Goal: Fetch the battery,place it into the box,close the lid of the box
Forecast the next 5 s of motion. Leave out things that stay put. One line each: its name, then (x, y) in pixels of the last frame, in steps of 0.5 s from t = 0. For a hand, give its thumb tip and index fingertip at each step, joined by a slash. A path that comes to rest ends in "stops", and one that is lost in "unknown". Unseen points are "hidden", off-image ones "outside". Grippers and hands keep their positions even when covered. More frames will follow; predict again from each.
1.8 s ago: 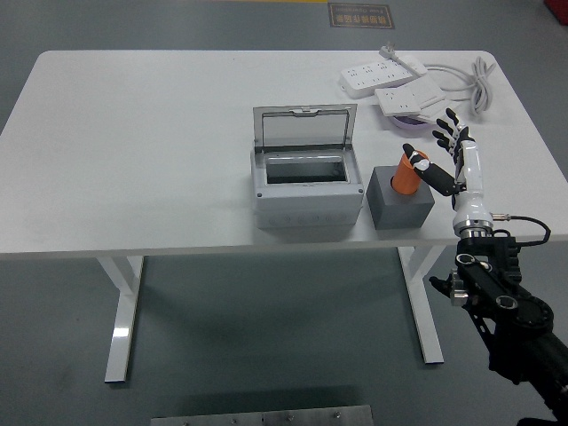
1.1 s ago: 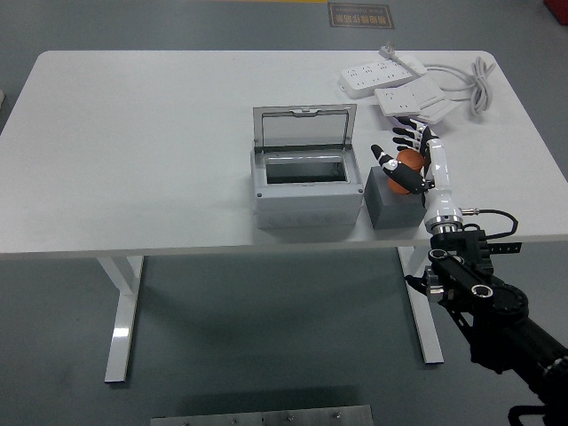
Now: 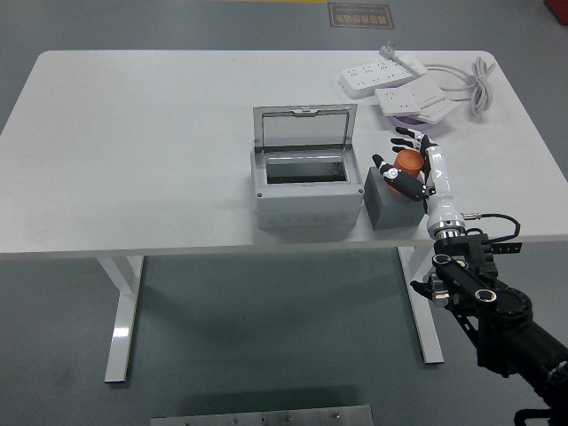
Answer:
orange cylindrical battery: (406, 172) (406, 172) (406, 175) (406, 177) (406, 178) (406, 178) (406, 176) (406, 169) (400, 149) (369, 136) (339, 145)
white and black robot hand: (375, 157)/(398, 129) (381, 158)/(399, 135) (385, 161)/(394, 142) (387, 162)/(392, 146) (388, 162)/(391, 152) (389, 162)/(390, 155) (389, 161)/(389, 152) (387, 151)/(388, 139) (378, 134)/(378, 122) (340, 130)/(338, 119) (315, 147)/(311, 134)
human hand on the left: outside outside outside outside outside outside (55, 35)/(51, 45) (184, 59)/(176, 76) (266, 135)/(246, 180) (270, 139)/(249, 188) (272, 139)/(251, 191)
human hand on the right: outside outside outside outside outside outside outside (313, 88)/(321, 107) (338, 137)/(360, 170) (338, 138)/(361, 176) (338, 138)/(362, 175)

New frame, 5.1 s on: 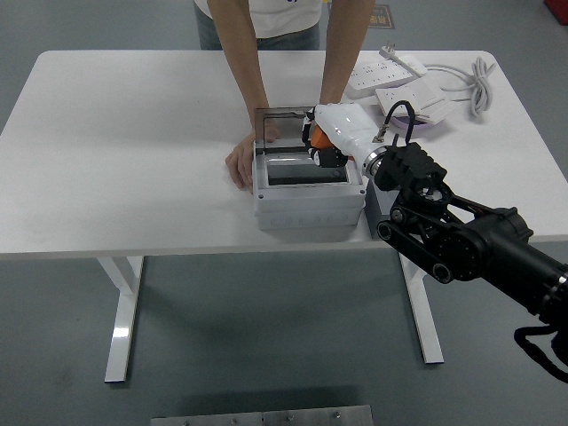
orange cylindrical battery: (333, 144) (304, 143) (305, 148) (307, 153) (310, 159) (311, 161) (308, 173) hidden hidden hidden hidden
white and black robot hand: (310, 147)/(304, 134) (279, 149)/(274, 135) (279, 155)/(275, 142) (281, 158)/(277, 145) (283, 160)/(280, 148) (283, 162)/(279, 147) (278, 168)/(277, 145) (275, 159)/(278, 131) (284, 117)/(288, 89) (280, 107)/(294, 87) (272, 97)/(293, 82)

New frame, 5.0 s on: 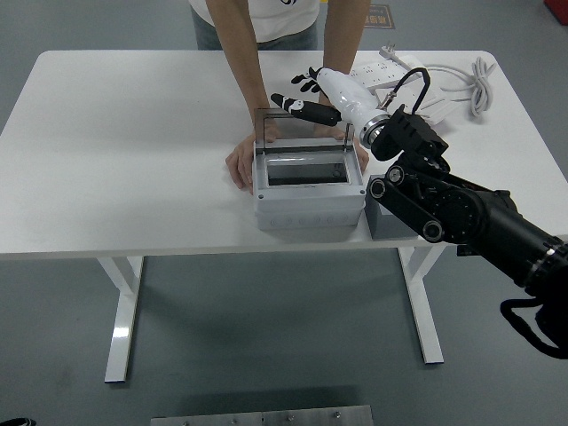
transparent box lid: (305, 129) (305, 129) (304, 130) (304, 133) (306, 145) (310, 168) (309, 177) (308, 174) stops
white and black robot hand: (272, 97)/(293, 82) (272, 112)/(295, 91) (270, 119)/(294, 97) (273, 118)/(297, 99) (273, 126)/(297, 111) (272, 136)/(296, 123) (288, 129)/(311, 119) (348, 96)/(363, 96) (433, 63)/(424, 72) (473, 64)/(466, 61) (463, 71)/(480, 51)
human hand on the right: (339, 138)/(362, 174) (339, 138)/(362, 174) (339, 139)/(362, 176) (339, 139)/(362, 176) (339, 139)/(362, 176) (339, 139)/(362, 176) (323, 129)/(347, 164) (242, 80)/(272, 103) outside outside outside

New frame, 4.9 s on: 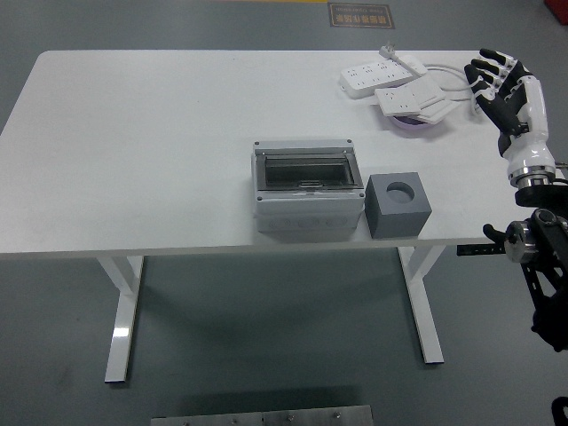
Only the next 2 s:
white and black robot hand: (468, 67)/(481, 51) (446, 84)/(475, 49) (442, 93)/(474, 54) (441, 99)/(473, 59) (440, 102)/(474, 63)

